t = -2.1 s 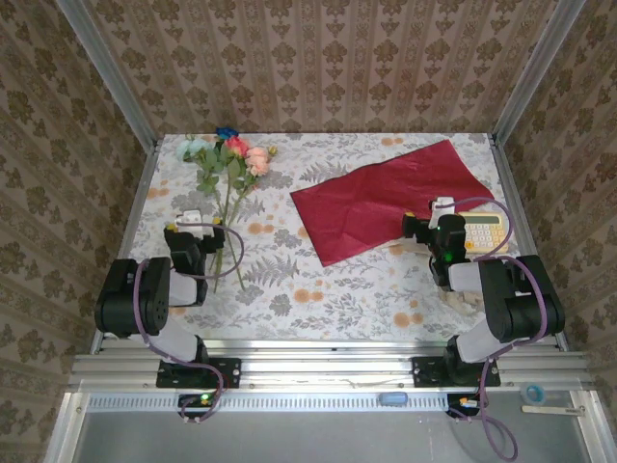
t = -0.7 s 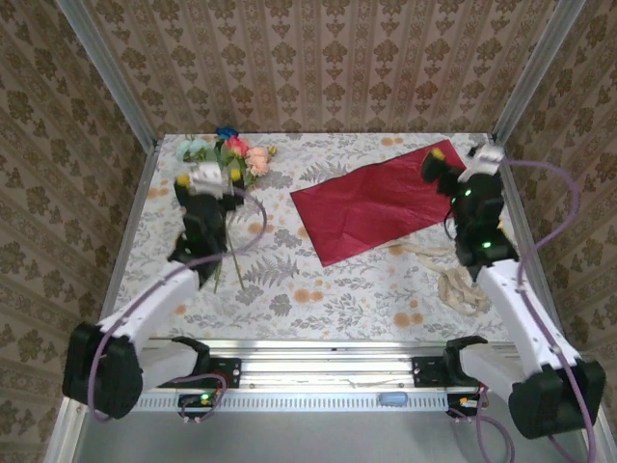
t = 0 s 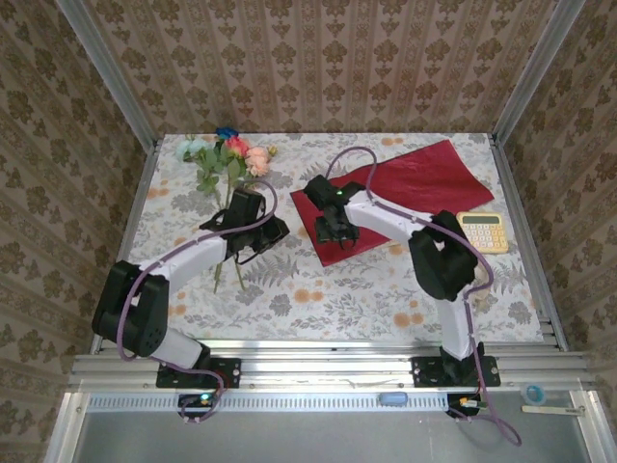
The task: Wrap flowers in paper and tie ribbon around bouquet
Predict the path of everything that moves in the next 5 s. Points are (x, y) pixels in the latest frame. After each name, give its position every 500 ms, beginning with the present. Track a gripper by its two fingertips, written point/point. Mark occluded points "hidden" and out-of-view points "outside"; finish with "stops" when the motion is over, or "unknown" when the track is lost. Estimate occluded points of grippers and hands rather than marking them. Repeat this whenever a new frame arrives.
red wrapping paper: (389, 200) (389, 200) (393, 199) (393, 199) (393, 199) (390, 207) (383, 222) (385, 222) (389, 220) stops
robot's left gripper: (284, 233)/(287, 231) (262, 241)/(264, 238) (259, 246)/(260, 244) (261, 247)/(263, 245) (267, 245)/(269, 243) (264, 243)/(266, 240) (267, 241)/(272, 233) (276, 238)/(280, 233) (277, 241)/(279, 238) (279, 241)/(281, 237) (285, 231)/(286, 228)
robot's right gripper: (326, 237)/(346, 235) (307, 236)/(325, 233) (314, 234)/(317, 234) (316, 229)/(316, 229) (308, 229)/(333, 224) (305, 240)/(322, 238) (318, 270)/(341, 263) (299, 254)/(327, 244) (312, 255)/(318, 253) (318, 247)/(319, 247) (315, 247)/(339, 241)

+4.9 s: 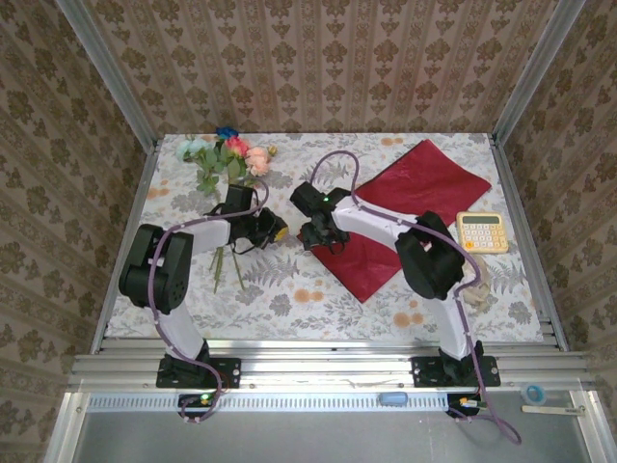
red wrapping paper: (392, 218) (395, 216) (395, 216) (394, 219) (393, 222) (392, 225) (389, 222) (388, 223) (382, 217) (361, 207) (351, 205)
robot's left gripper: (285, 231)/(287, 228) (284, 236)/(285, 234) (283, 238)/(285, 235) (293, 234)/(295, 232) (323, 234)/(324, 232) (319, 235)/(319, 235) (305, 229)/(305, 228) (292, 223)/(292, 223) (324, 249)/(324, 249) (304, 242)/(304, 241) (302, 242)/(302, 242)
robot's right gripper: (314, 242)/(337, 237) (319, 245)/(331, 242) (327, 243)/(327, 243) (323, 234)/(324, 234) (337, 230)/(337, 230) (373, 244)/(374, 245) (406, 291)/(406, 291) (405, 305)/(405, 305) (404, 299)/(404, 299) (394, 285)/(413, 289) (394, 255)/(406, 259)

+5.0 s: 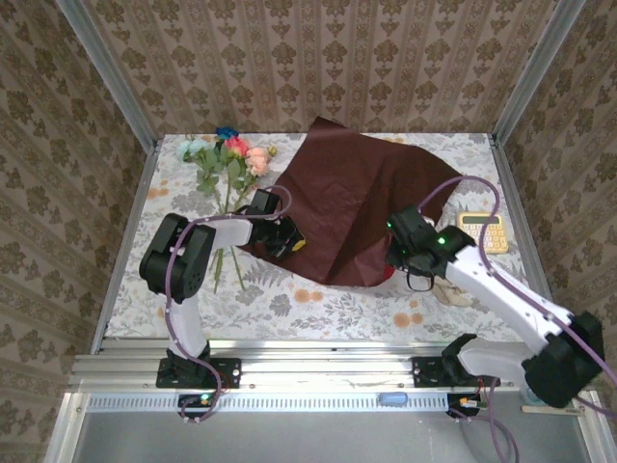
red wrapping paper: (351, 205) (347, 206) (345, 209) (349, 218) (350, 225) (348, 229) (348, 229) (348, 229) (345, 233) (343, 237) (343, 240)
peach flower: (245, 190) (245, 190) (245, 190) (245, 190) (245, 190) (245, 190) (244, 191) (242, 194) (254, 173) (280, 161) (361, 182)
robot's left gripper: (302, 242)/(302, 242) (300, 244)/(300, 244) (298, 245)/(299, 243) (297, 240)/(299, 239) (269, 221)/(277, 214) (228, 216)/(237, 212) (232, 210)/(242, 210) (238, 214)/(238, 214) (231, 195)/(231, 195) (311, 177)/(311, 177) (367, 195)/(372, 193)
robot's right gripper: (395, 255)/(407, 259) (442, 241)/(457, 249) (383, 238)/(392, 242) (374, 282)/(381, 284) (366, 298)/(374, 303) (356, 282)/(367, 290) (374, 278)/(386, 285) (381, 296)/(393, 303) (383, 305)/(392, 311) (371, 317)/(380, 324) (389, 303)/(398, 313)

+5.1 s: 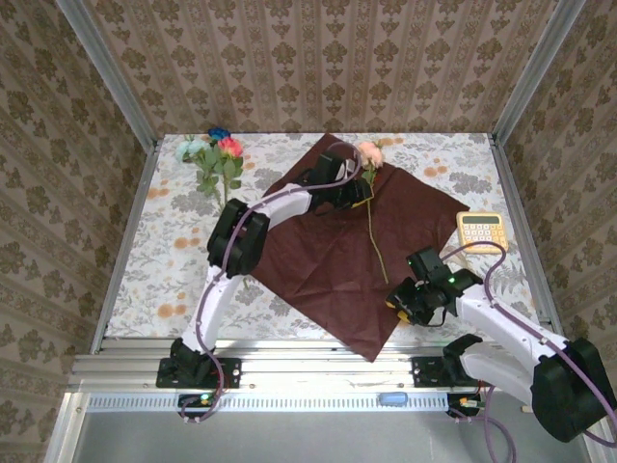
robot's left gripper: (365, 199)/(372, 195) (288, 174)/(299, 168) (207, 220)/(215, 216) (220, 214)/(228, 212) (223, 226)/(229, 225) (228, 224)/(228, 224) (226, 219)/(226, 219) (224, 228)/(227, 227) (215, 225)/(223, 224) (226, 206)/(235, 205) (237, 204)/(238, 204)
robot's right gripper: (390, 303)/(399, 313) (384, 287)/(394, 293) (378, 280)/(387, 285) stops

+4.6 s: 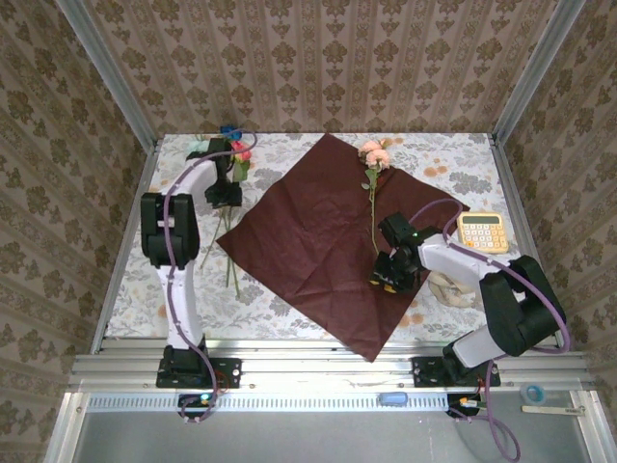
pink rose: (234, 187) (237, 189) (249, 189) (291, 185) (333, 181) (341, 184) (340, 184) (340, 184) (340, 184) (342, 184) (348, 183)
dark blue rose: (224, 174) (224, 174) (224, 174) (224, 174) (224, 174) (224, 174) (224, 174) (224, 173) (224, 173) (243, 169) (300, 156)
light blue flower: (214, 188) (214, 188) (214, 188) (214, 188) (214, 188) (214, 188) (214, 188) (212, 185) (207, 178) (238, 179) (341, 192)
robot's left gripper: (226, 206)/(235, 205) (237, 204)/(238, 204) (227, 204)/(227, 204) (221, 177)/(221, 177) (337, 184)/(337, 183) (316, 192)/(328, 187) (222, 218)/(233, 213) (223, 231)/(229, 229) (222, 227)/(222, 227) (233, 197)/(233, 197) (324, 199)/(324, 199)
robot's right gripper: (375, 281)/(385, 287) (375, 278)/(386, 284) (375, 278)/(386, 283) (380, 271)/(390, 277) (397, 257)/(407, 264) (397, 260)/(407, 268) (384, 255)/(397, 262) (373, 258)/(386, 264) (395, 264)/(406, 269) (399, 275)/(407, 279) (400, 275)/(407, 279)

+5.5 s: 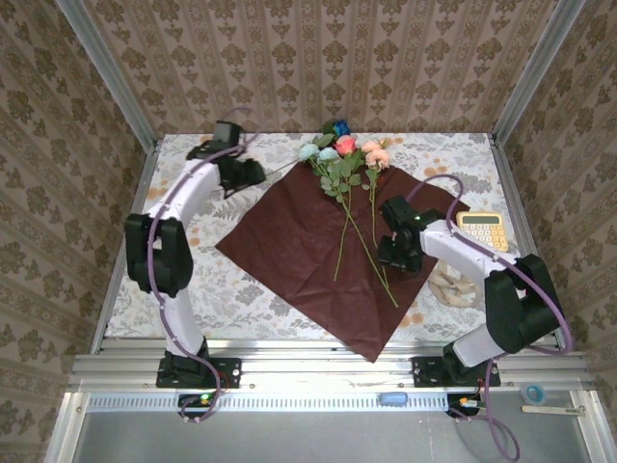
pink rose: (348, 183) (348, 183) (348, 183) (348, 183) (347, 183) (340, 184) stops
dark blue rose: (300, 156) (300, 156) (300, 156) (300, 156) (297, 156) (281, 155) (276, 151) (278, 151) (278, 152) (280, 155) (284, 158)
light blue flower: (339, 193) (339, 193) (339, 193) (339, 193) (337, 193) (323, 190) (318, 183) (320, 185) (321, 186) (320, 179) (319, 168)
robot's left gripper: (251, 183)/(262, 179) (201, 192)/(217, 183) (209, 211)/(211, 193) (220, 200)/(217, 186) (219, 191)/(219, 191) (189, 195)/(189, 195) (195, 188)/(195, 188) (201, 195)/(201, 195) (202, 198)/(202, 198) (204, 206)/(204, 206) (206, 214)/(206, 214)
robot's right gripper: (383, 262)/(401, 266) (356, 259)/(375, 258) (357, 260)/(376, 260) (357, 261)/(376, 261) (364, 272)/(373, 272) (372, 273)/(373, 273) (364, 262)/(374, 263) (349, 240)/(361, 238) (353, 242)/(357, 241) (346, 228)/(346, 228) (359, 220)/(360, 219)

